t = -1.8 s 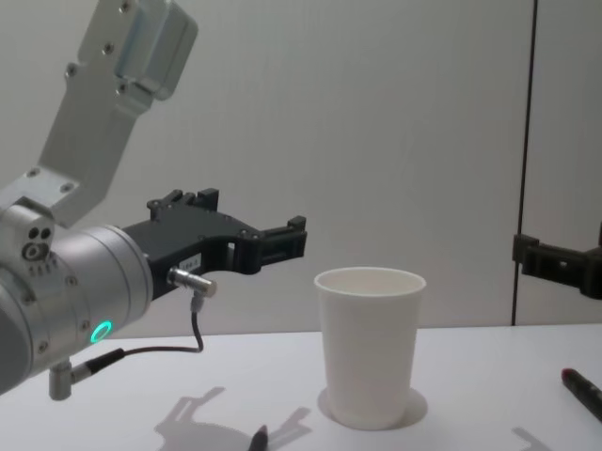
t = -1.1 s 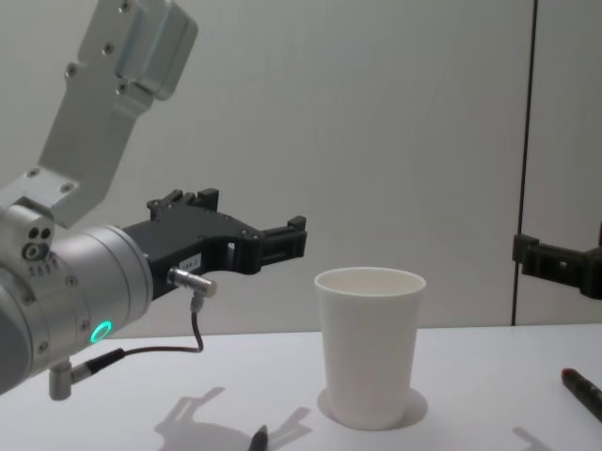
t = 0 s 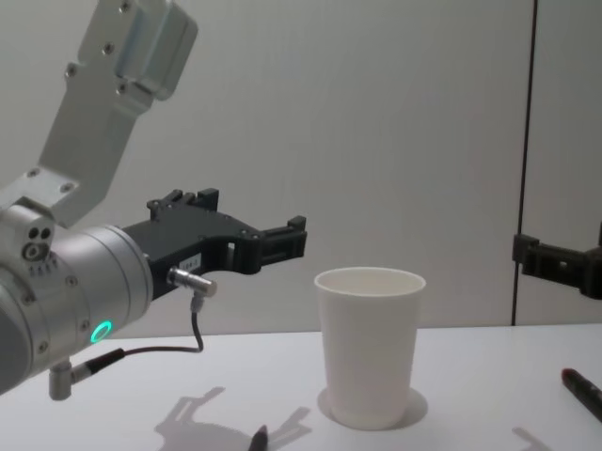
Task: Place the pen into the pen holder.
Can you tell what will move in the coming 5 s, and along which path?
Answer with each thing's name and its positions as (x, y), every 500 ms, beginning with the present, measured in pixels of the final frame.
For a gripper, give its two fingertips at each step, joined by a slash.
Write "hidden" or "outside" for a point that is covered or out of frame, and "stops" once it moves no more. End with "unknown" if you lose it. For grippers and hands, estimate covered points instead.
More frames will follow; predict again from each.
right gripper: (518, 248)/(600, 234) (517, 247)/(600, 233) (515, 241)/(596, 228) (532, 268)/(596, 252) (547, 300)/(597, 279) (561, 335)/(600, 307) (567, 361)/(600, 332) (557, 381)/(594, 352) (555, 390)/(587, 363) (561, 392)/(584, 367) (567, 395)/(580, 372)

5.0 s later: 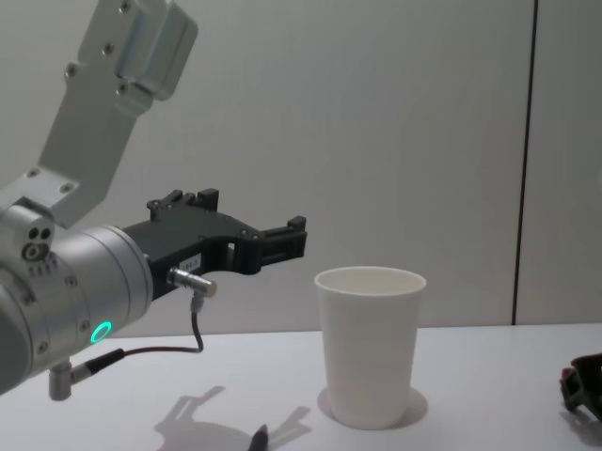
black marker with red ends: (594, 401) (593, 403) (593, 403) (593, 403) (584, 384) (561, 337) (522, 261) (473, 172) (398, 90) (357, 104) (363, 161)
right gripper: (567, 395)/(580, 372) (575, 392)/(582, 374) (577, 391)/(582, 374) (577, 391)/(582, 374) (562, 369)/(570, 353) (532, 313)/(541, 301) (493, 234)/(504, 224) (448, 144)/(461, 138) (380, 64)/(393, 59) (339, 80)/(353, 75) (345, 134)/(358, 131)

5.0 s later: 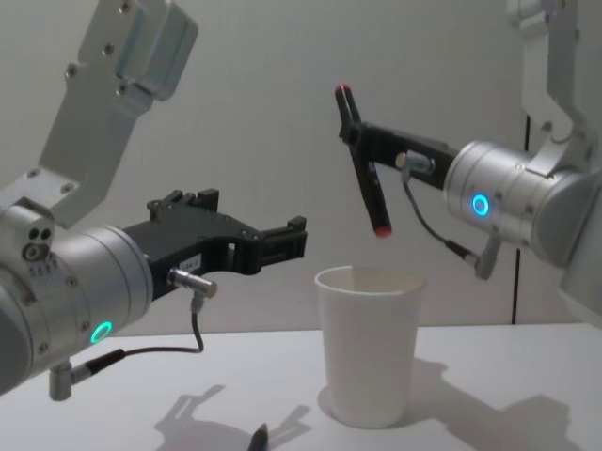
black marker with red ends: (363, 161) (361, 181) (359, 201) (352, 232) (343, 270) (342, 293) (347, 303) stops
right gripper: (345, 134)/(358, 131) (342, 153)/(355, 149) (339, 172)/(352, 168) (336, 181)/(356, 180) (332, 183)/(366, 187) (325, 181)/(372, 189) (329, 162)/(389, 171) (404, 90)/(476, 92) (509, 24)/(585, 18) (543, 0)/(600, 0) (552, 0)/(600, 0)

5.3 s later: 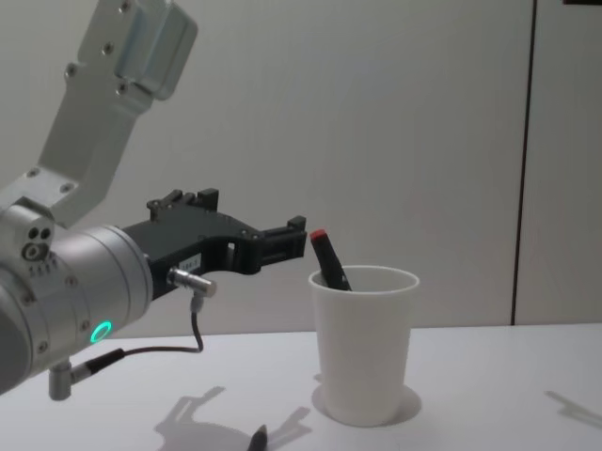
left gripper: (211, 199)/(298, 228) (211, 199)/(298, 228) (211, 199)/(298, 228) (211, 199)/(298, 228) (211, 199)/(298, 228) (211, 199)/(298, 228) (211, 199)/(298, 228) (212, 204)/(300, 233) (213, 232)/(305, 258) (201, 275)/(299, 299) (195, 296)/(295, 319)

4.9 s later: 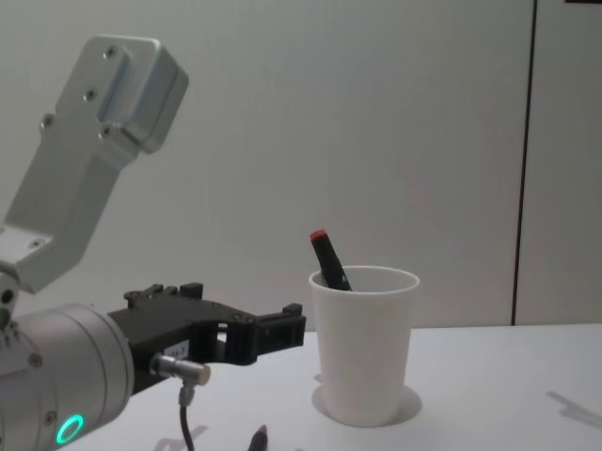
left gripper: (193, 293)/(293, 316) (198, 326)/(298, 352) (198, 389)/(299, 420) (194, 416)/(297, 448) (191, 428)/(295, 449) (191, 436)/(296, 449) (192, 443)/(297, 449) (193, 448)/(298, 449) (197, 449)/(294, 449) (204, 449)/(286, 449) (229, 449)/(260, 449)

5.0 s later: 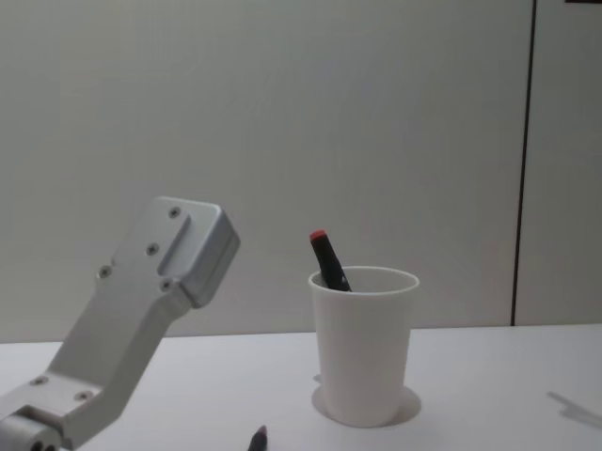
black pen with silver tip: (257, 445) (274, 447) (242, 442) (202, 374) (175, 271) (161, 148) (147, 41) (136, 20) (149, 26) (158, 23) (167, 21)
left gripper: (229, 449)/(260, 449) (238, 449)/(252, 449) (223, 438)/(243, 446) (189, 365)/(212, 373) (162, 259)/(187, 267) (145, 138)/(173, 145) (128, 31)/(158, 35) (121, 0)/(149, 0) (147, 0)/(173, 0) (160, 0)/(186, 0) (173, 0)/(198, 0)

